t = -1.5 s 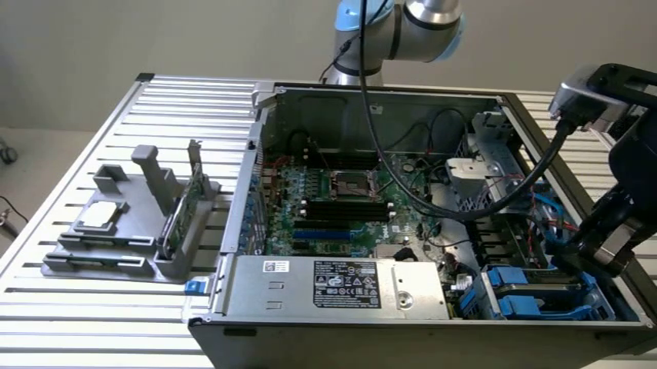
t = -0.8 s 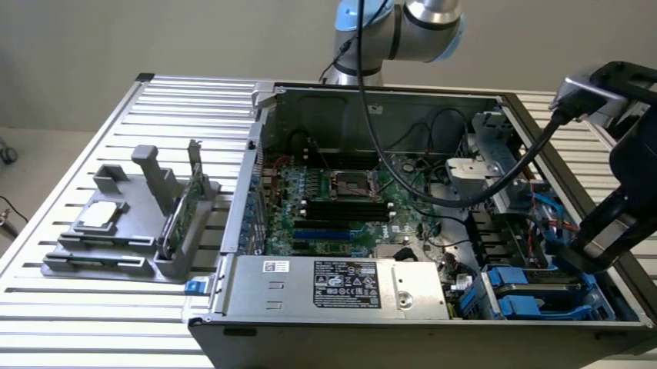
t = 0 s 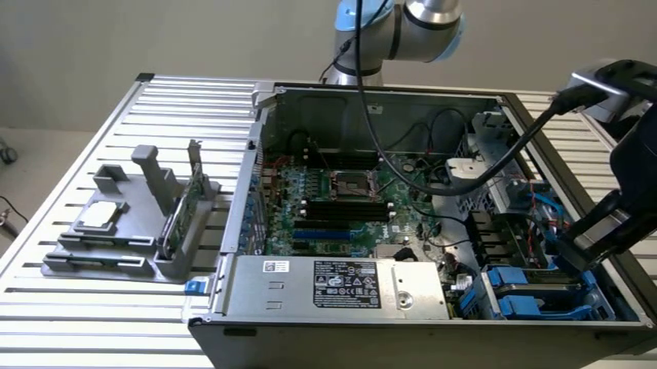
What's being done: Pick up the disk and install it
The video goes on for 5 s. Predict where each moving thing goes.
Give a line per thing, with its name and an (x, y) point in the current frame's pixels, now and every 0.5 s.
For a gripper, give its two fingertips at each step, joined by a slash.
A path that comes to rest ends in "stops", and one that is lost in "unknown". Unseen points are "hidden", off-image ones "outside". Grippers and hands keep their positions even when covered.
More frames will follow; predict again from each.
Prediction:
gripper: (576, 266)/(566, 273) (576, 267)/(565, 273) (574, 266)/(563, 272) (574, 265)/(562, 270) (575, 265)/(562, 270) (576, 266)/(562, 269) (576, 266)/(562, 268) (575, 264)/(560, 266) (572, 259)/(557, 261) (575, 254)/(560, 255) (582, 253)/(567, 254)

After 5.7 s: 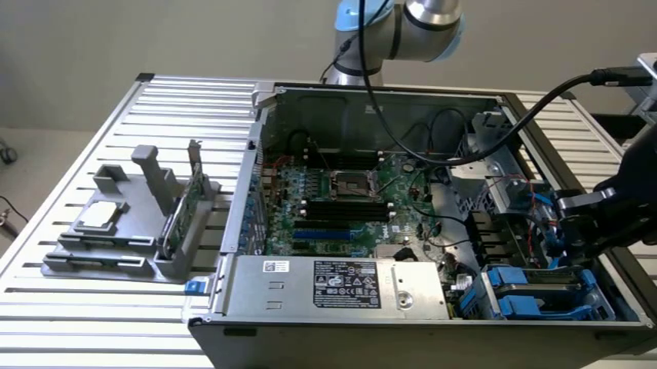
gripper: (585, 253)/(570, 253) (588, 255)/(572, 254) (592, 258)/(575, 256) (595, 261)/(578, 258) (596, 264)/(579, 260) (598, 265)/(581, 260) (589, 267)/(573, 262) (581, 268)/(565, 262) stops

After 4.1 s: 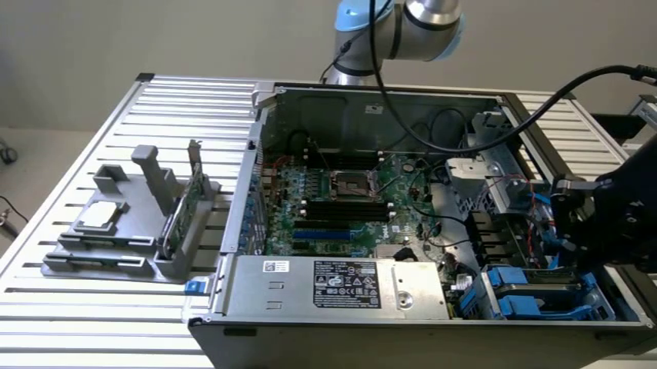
gripper: (580, 269)/(564, 262) (580, 271)/(565, 263) (580, 273)/(565, 264) (579, 276)/(564, 267) (578, 279)/(564, 269) (577, 282)/(563, 271) (576, 283)/(563, 272) (574, 282)/(562, 270) (573, 279)/(561, 267) stops

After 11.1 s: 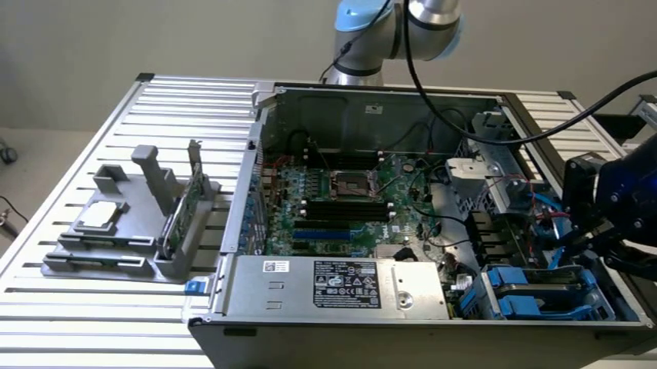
gripper: (569, 255)/(564, 249) (563, 254)/(559, 248) (559, 254)/(554, 248) (558, 258)/(554, 252) (561, 264)/(556, 258) (562, 271)/(557, 265) (556, 272)/(552, 266) (546, 271)/(542, 265) stops

